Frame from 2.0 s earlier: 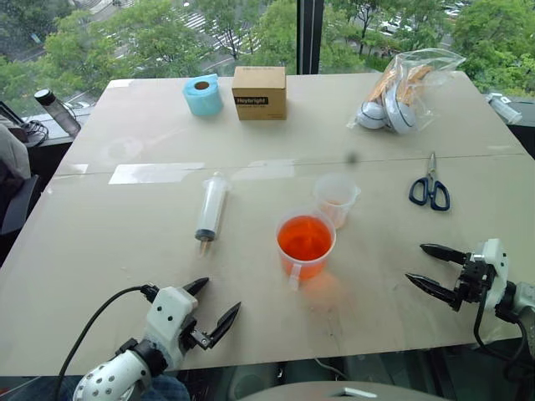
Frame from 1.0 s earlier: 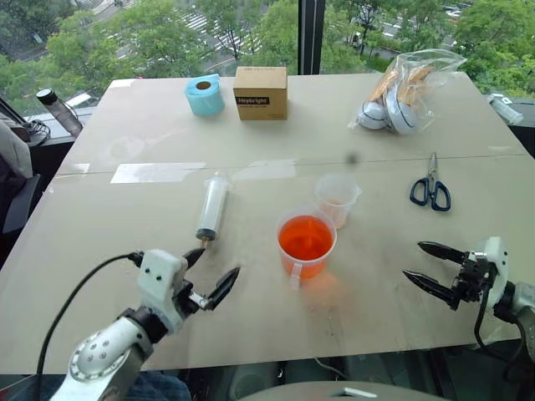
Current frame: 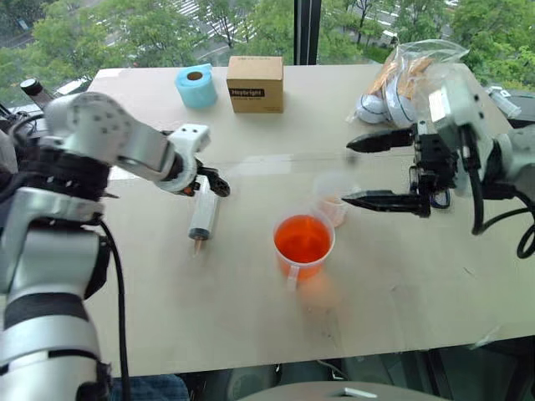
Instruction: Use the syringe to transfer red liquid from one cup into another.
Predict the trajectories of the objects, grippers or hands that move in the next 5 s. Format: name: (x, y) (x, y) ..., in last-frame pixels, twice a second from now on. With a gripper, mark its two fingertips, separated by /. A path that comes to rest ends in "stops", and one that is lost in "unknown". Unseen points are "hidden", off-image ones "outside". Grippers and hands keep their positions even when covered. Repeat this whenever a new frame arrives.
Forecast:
clear plastic syringe: (206, 207) (201, 207) (201, 207) (208, 175) (223, 94) (283, 131) (307, 163) (313, 178) (317, 185) (316, 188) (314, 184)
left gripper: (189, 185)/(227, 194) (188, 186)/(225, 192) (189, 193)/(222, 198) (201, 161)/(223, 166) (227, 74)/(240, 84) (289, 120)/(305, 134) (314, 152)/(329, 175) (319, 166)/(333, 191) (323, 174)/(335, 196) (323, 177)/(334, 200) (319, 176)/(331, 200)
right gripper: (346, 146)/(341, 199) (332, 135)/(321, 182) (331, 130)/(317, 174) (350, 118)/(332, 158) (385, 93)/(365, 124) (396, 83)/(394, 119) (374, 87)/(376, 128) (338, 113)/(335, 146) (318, 135)/(313, 147) (317, 141)/(313, 152) (314, 137)/(311, 148)

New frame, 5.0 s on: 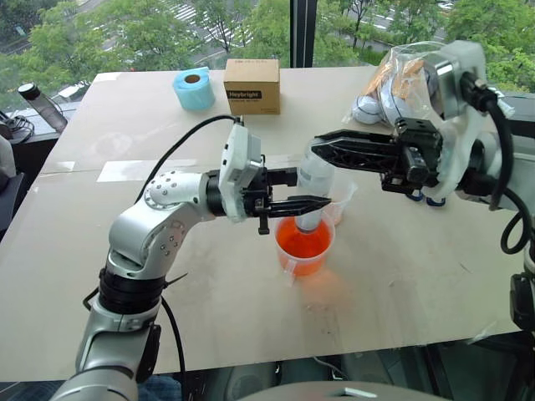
clear plastic syringe: (314, 184) (316, 182) (322, 191) (317, 135) (319, 110) (332, 127) (342, 138) (344, 143) (346, 153) (349, 128) (285, 79)
left gripper: (319, 176)/(331, 200) (321, 178)/(333, 202) (326, 186)/(338, 211) (321, 136)/(338, 165) (324, 110)/(339, 130) (336, 124)/(349, 143) (345, 132)/(358, 152) (346, 138)/(358, 156) (350, 141)/(362, 160) (352, 119)/(365, 138) (289, 70)/(305, 86)
right gripper: (314, 137)/(311, 148) (315, 129)/(311, 141) (324, 115)/(318, 129) (395, 19)/(392, 24) (408, 0)/(404, 0) (382, 66)/(359, 87) (357, 86)/(332, 112) (349, 99)/(344, 108) (353, 116)/(349, 124) (383, 100)/(363, 123) (413, 126)/(392, 142)

